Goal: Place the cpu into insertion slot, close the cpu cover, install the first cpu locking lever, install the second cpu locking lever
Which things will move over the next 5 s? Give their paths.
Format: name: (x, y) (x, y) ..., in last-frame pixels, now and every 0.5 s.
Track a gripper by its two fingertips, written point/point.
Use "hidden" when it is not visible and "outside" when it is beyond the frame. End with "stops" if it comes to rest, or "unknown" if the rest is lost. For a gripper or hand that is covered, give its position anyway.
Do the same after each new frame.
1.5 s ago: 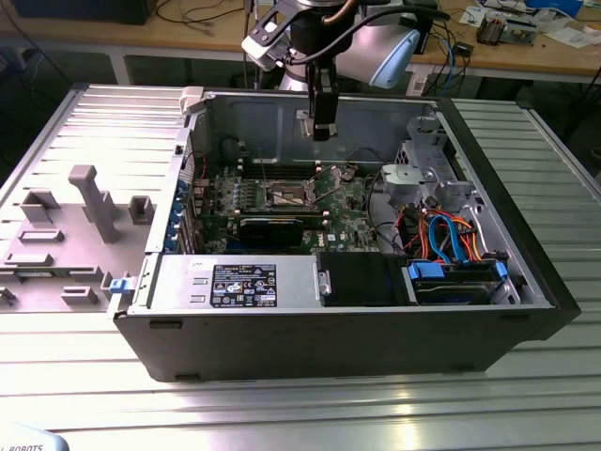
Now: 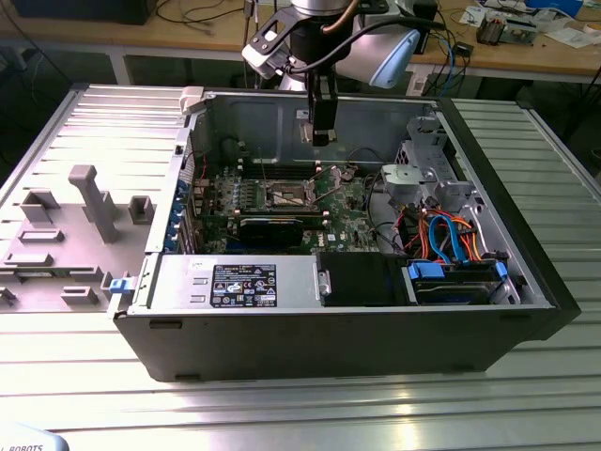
square silver CPU chip: (319, 133) (319, 134) (319, 136) (318, 137) (318, 137) (318, 139) (318, 140) (317, 142) stops
gripper: (319, 144)/(316, 126) (319, 145)/(316, 126) (319, 147)/(316, 129) (319, 149)/(315, 131) (319, 149)/(315, 131) (319, 149)/(315, 131) (318, 152)/(315, 134) (314, 155)/(312, 136) stops

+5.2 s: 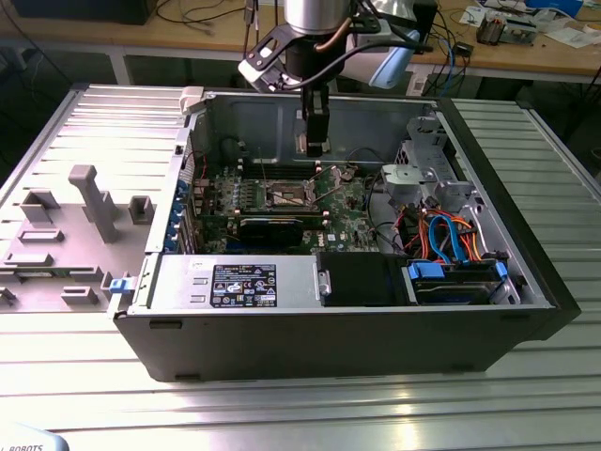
square silver CPU chip: (314, 144) (311, 146) (308, 150) (306, 154) (306, 155) stops
gripper: (313, 155)/(311, 137) (311, 157)/(309, 139) (307, 161)/(305, 143) (306, 165)/(305, 147) (306, 165)/(305, 147) (306, 166)/(305, 148) stops

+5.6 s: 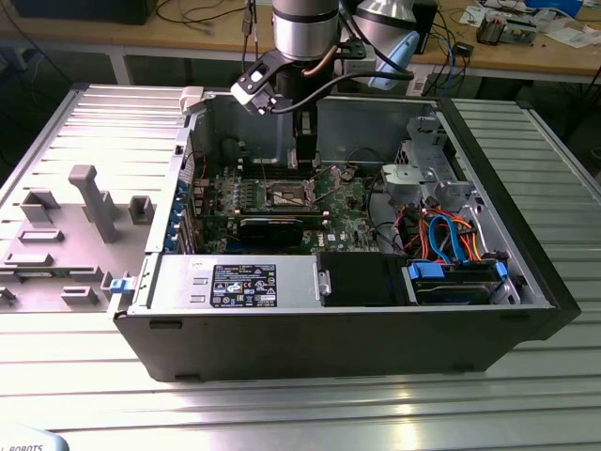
square silver CPU chip: (304, 160) (302, 162) (301, 166) (300, 172) (300, 172) (300, 173) (300, 173) (300, 174) stops
gripper: (304, 170)/(303, 152) (303, 172)/(303, 153) (300, 177)/(299, 159) (300, 182)/(298, 164) (300, 183)/(298, 165) (300, 183)/(298, 165) (300, 183)/(298, 165) (300, 184)/(297, 165) stops

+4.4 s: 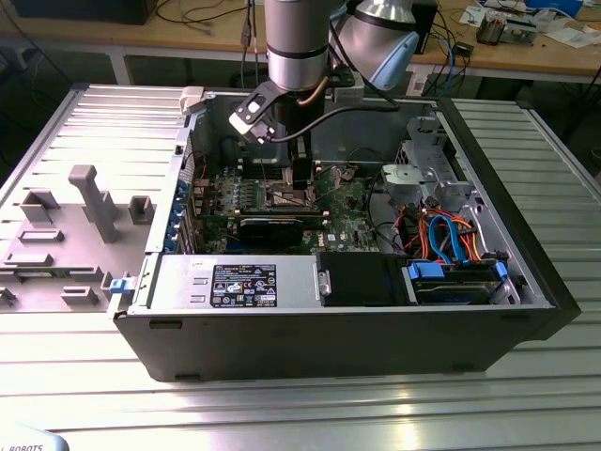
square silver CPU chip: (300, 178) (300, 178) (300, 179) (300, 179) (298, 181) (297, 183) (295, 185) (294, 186) stops
gripper: (299, 188)/(297, 170) (299, 188)/(297, 170) (299, 188)/(297, 170) (299, 188)/(297, 170) (298, 191)/(296, 173) (296, 194)/(296, 176) (296, 195)/(296, 177) (296, 194)/(296, 177) (296, 194)/(295, 177) (293, 197)/(293, 179) (293, 200)/(291, 182)

